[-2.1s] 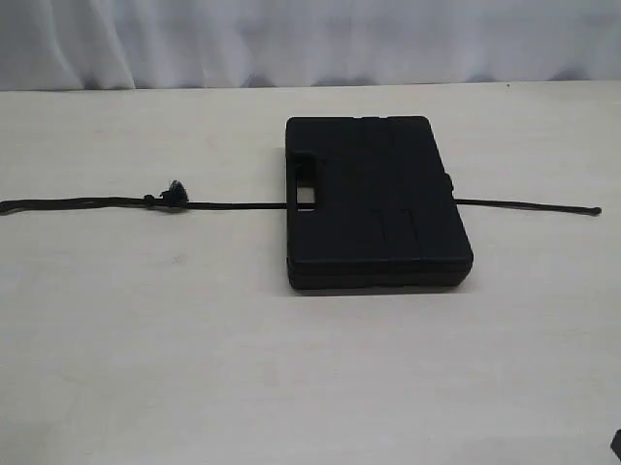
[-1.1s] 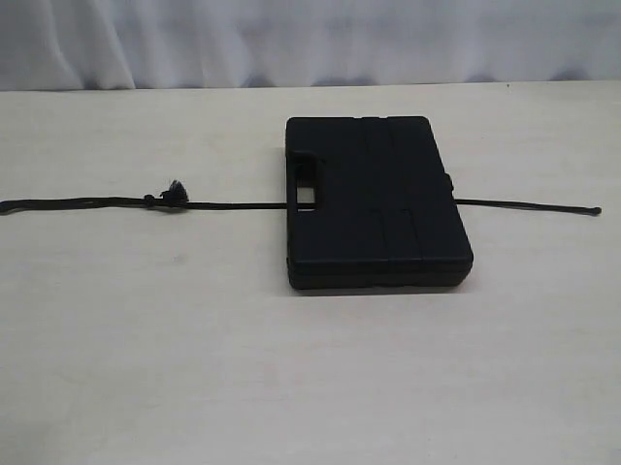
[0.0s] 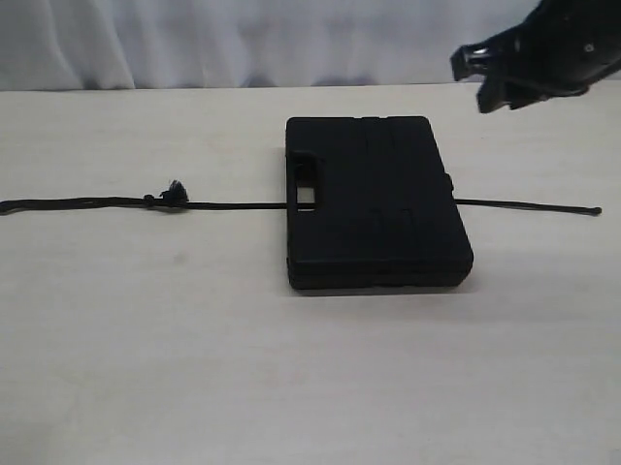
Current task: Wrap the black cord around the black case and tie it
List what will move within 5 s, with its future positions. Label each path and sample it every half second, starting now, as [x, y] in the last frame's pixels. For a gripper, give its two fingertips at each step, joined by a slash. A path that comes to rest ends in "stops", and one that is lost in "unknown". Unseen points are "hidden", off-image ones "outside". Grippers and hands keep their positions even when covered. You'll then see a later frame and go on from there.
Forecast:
black plastic case: [374, 201] [374, 201] [374, 201] [374, 201] [374, 201] [376, 201] [379, 201] [383, 179] [382, 170] [388, 157] [403, 151]
robot's right gripper: [483, 103]/[513, 101] [238, 182]/[273, 168] [259, 180]/[291, 166] [272, 190]/[304, 178] [274, 203]/[304, 191] [284, 202]/[299, 196] [291, 201]/[304, 196] [298, 149]/[315, 142] [326, 100]/[346, 95] [344, 82]/[363, 83] [394, 69]/[414, 66]

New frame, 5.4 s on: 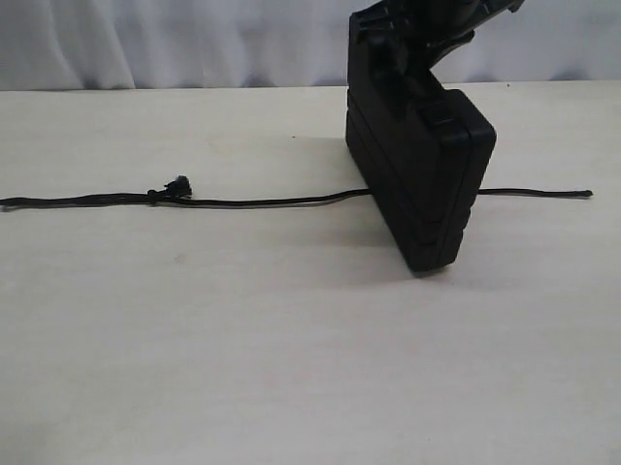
black plastic case: [415, 147] [424, 141] [426, 139] [423, 139] [422, 139] [423, 139] [423, 139] [421, 140] [425, 140] [419, 140] [426, 140]
robot's right gripper: [405, 70]/[425, 66] [421, 68]/[441, 62] [419, 73]/[438, 65] [408, 77]/[426, 69] [404, 86]/[424, 78] [406, 89]/[425, 80] [406, 93]/[424, 85] [405, 94]/[423, 85] [403, 89]/[424, 80] [399, 90]/[424, 81] [413, 86]/[452, 75]

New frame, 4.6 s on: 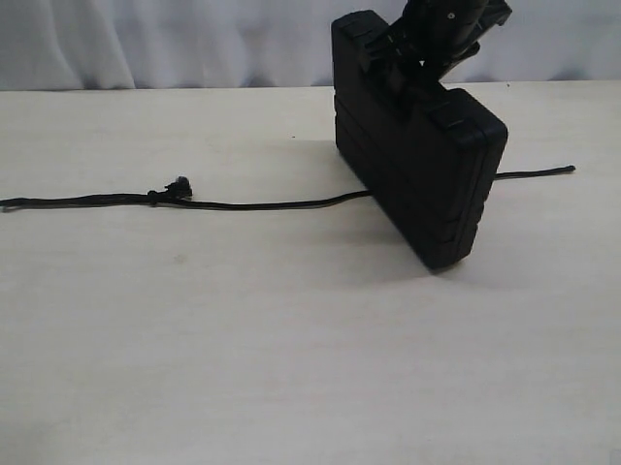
black plastic case: [417, 140] [428, 139] stops
robot's right gripper: [394, 92]/[429, 80] [404, 85]/[442, 75] [413, 79]/[444, 70] [415, 76]/[445, 67] [417, 67]/[449, 57] [417, 70]/[448, 61] [424, 68]/[443, 62] stops

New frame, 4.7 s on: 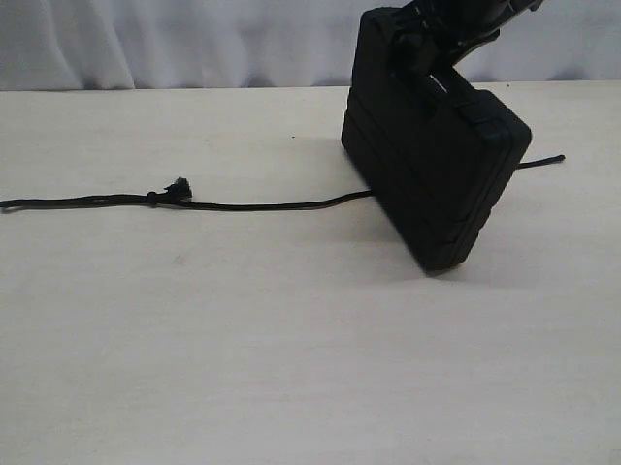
black cord: [258, 206] [258, 206] [258, 206] [258, 206] [260, 208] [262, 211] [270, 231] [279, 255] [288, 279] [280, 248] [269, 211]
robot's left gripper: outside outside [0, 87]/[0, 87] [127, 204]/[127, 204] [140, 182]/[138, 221] [150, 195]/[150, 221] [191, 220]/[193, 221] [214, 250]/[237, 239] [177, 251]/[184, 275] [211, 240]/[220, 266] [167, 208]/[177, 206]

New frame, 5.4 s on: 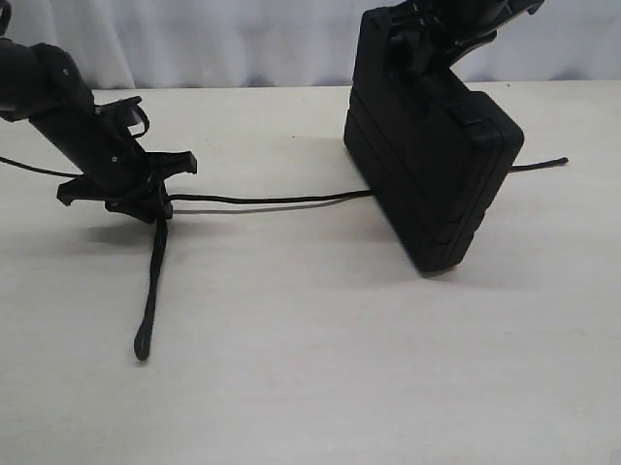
black cord: [265, 201] [264, 203] [264, 204] [264, 204] [261, 204] [284, 198] [316, 179] [343, 161] [346, 163] [357, 168] [365, 171]
robot's left gripper: [159, 217]/[174, 213] [158, 183]/[187, 201] [161, 193]/[139, 219] [172, 203]/[143, 223] [170, 213]/[140, 231] [168, 221]/[163, 228] [241, 168]/[244, 175] [290, 59]/[294, 69] [244, 8]/[248, 19] [273, 6]/[275, 16] [310, 17]/[312, 29]

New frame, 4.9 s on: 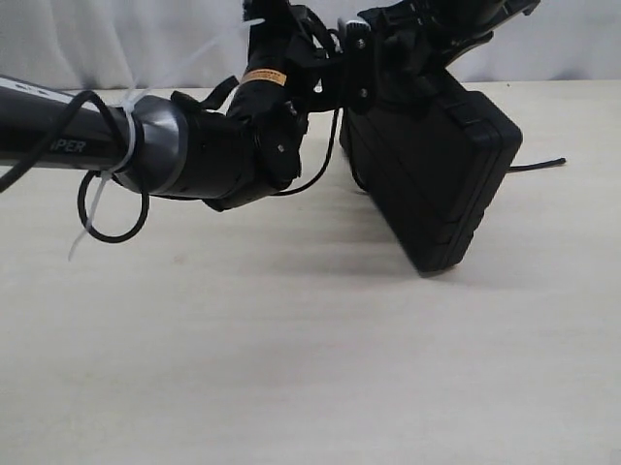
black cord: [365, 171] [367, 170] [368, 167] [369, 165] [367, 171] [362, 177] [365, 176] [382, 164] [418, 144] [427, 144] [423, 148]
robot's left gripper: [305, 14]/[307, 25] [238, 24]/[242, 34] [255, 10]/[260, 20] outside/[275, 4] [286, 5]/[289, 16] [266, 28]/[268, 39] [286, 22]/[290, 32] [323, 36]/[328, 46] [369, 89]/[373, 99] [406, 79]/[419, 111] [345, 74]/[368, 120]

